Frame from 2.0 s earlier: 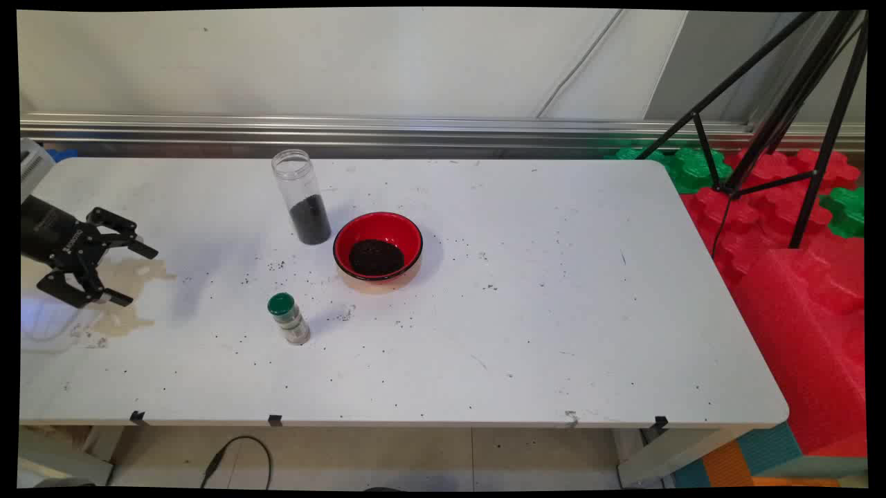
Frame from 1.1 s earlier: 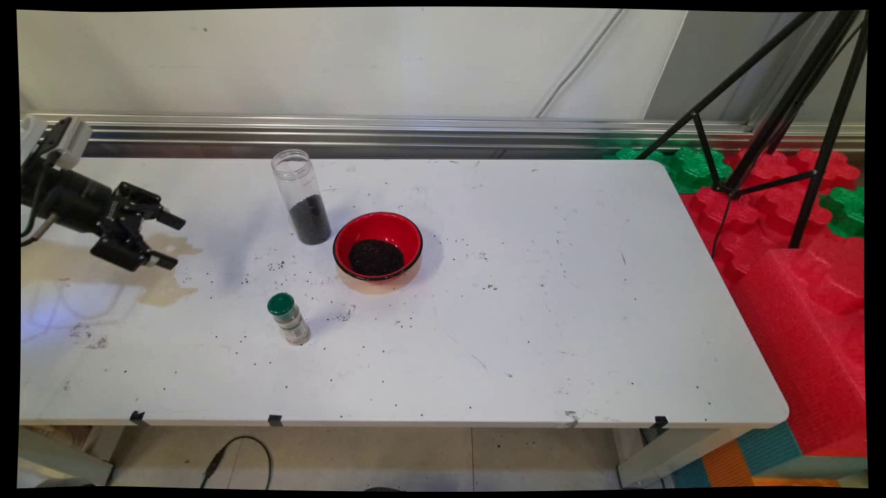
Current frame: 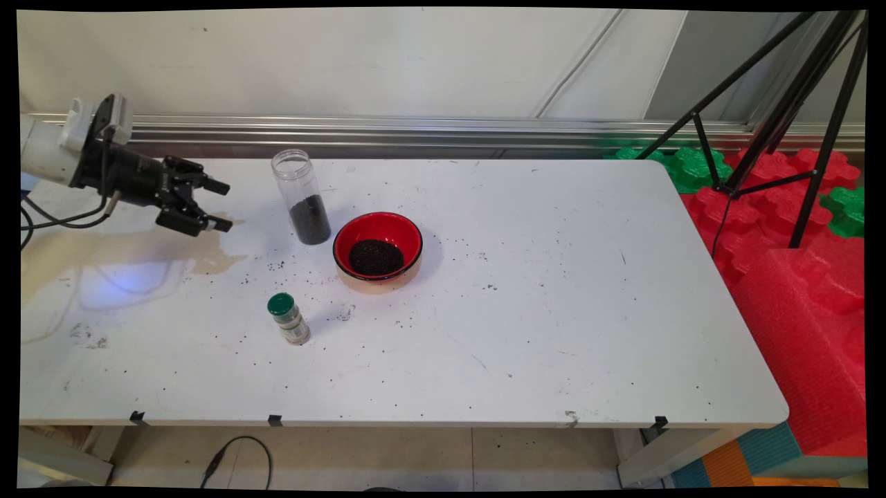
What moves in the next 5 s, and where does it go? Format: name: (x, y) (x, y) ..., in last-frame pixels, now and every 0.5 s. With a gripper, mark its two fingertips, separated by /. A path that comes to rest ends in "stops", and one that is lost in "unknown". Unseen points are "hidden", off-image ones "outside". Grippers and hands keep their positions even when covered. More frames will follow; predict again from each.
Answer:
clear bottle of dark granules: (302, 198) (302, 198) (302, 198) (302, 198) (302, 198) (302, 198) (302, 198) (302, 198) (306, 182) (315, 168) (328, 163)
black two-finger gripper: (228, 190)/(231, 227) (247, 182)/(250, 219) (265, 175)/(270, 211) (281, 171)/(287, 209) (293, 171)/(300, 208) (299, 174)/(305, 210) (308, 181)/(311, 206) (310, 183)/(312, 204) (314, 168)/(315, 191) (323, 149)/(322, 181) (335, 144)/(334, 174)

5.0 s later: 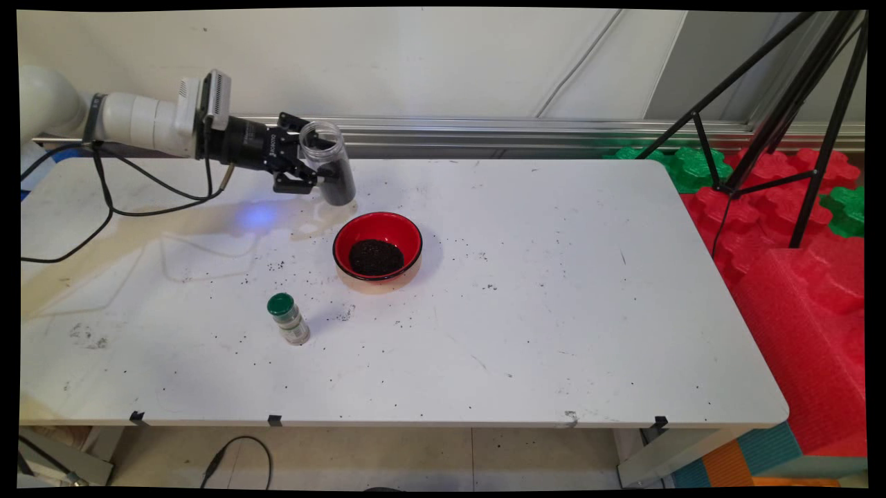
clear bottle of dark granules: (328, 163) (342, 158) (352, 156) (358, 159) (363, 161) (367, 163) (370, 164) (373, 165) (377, 164) (382, 162) (386, 160)
black two-finger gripper: (335, 144)/(334, 174) (351, 141)/(349, 174) (364, 140)/(360, 174) (371, 143)/(367, 177) (377, 149)/(372, 177) (381, 154)/(375, 178) (385, 158)/(378, 177) (389, 161)/(381, 175) (392, 162)/(384, 172) (397, 160)/(389, 168) (401, 161)/(392, 164)

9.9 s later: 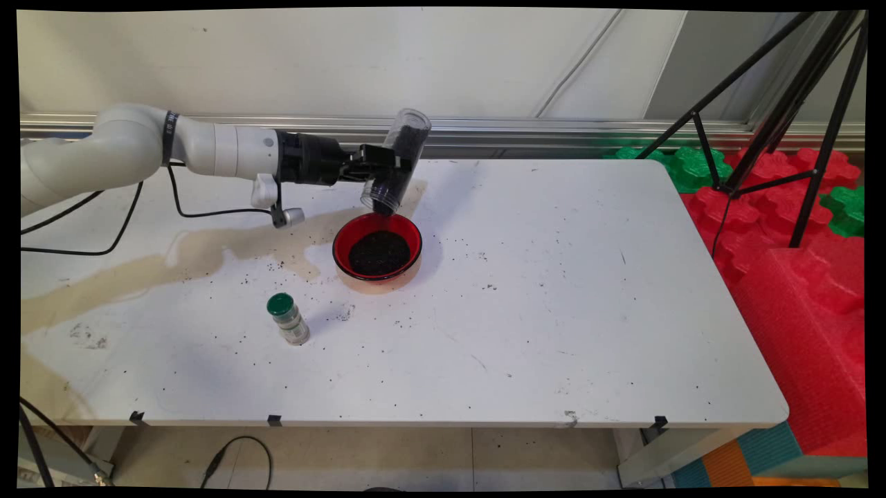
clear bottle of dark granules: (396, 160) (396, 162) (395, 163) (392, 163) (389, 163) (385, 162) (377, 158) (368, 152) (361, 144) (356, 136) (350, 127)
black two-finger gripper: (410, 169)/(401, 160) (410, 170)/(401, 162) (408, 170)/(400, 163) (406, 167)/(397, 167) (403, 164)/(395, 170) (399, 157)/(391, 172) (392, 147)/(386, 173) (383, 136)/(380, 170) (375, 127)/(372, 162) (366, 118)/(366, 151) (355, 111)/(362, 138)

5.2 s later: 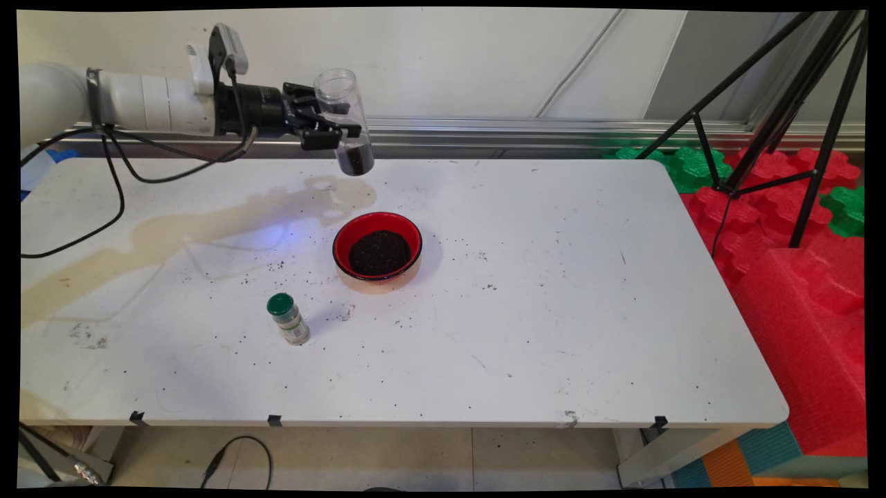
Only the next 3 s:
clear bottle of dark granules: (346, 123) (334, 123) (322, 139) (310, 155) (300, 171) (299, 184) (299, 191)
black two-finger gripper: (350, 109)/(360, 131) (337, 109)/(350, 128) (325, 125)/(336, 143) (312, 141)/(323, 159) (303, 157)/(313, 175) (303, 170)/(313, 187) (303, 177)/(314, 195)

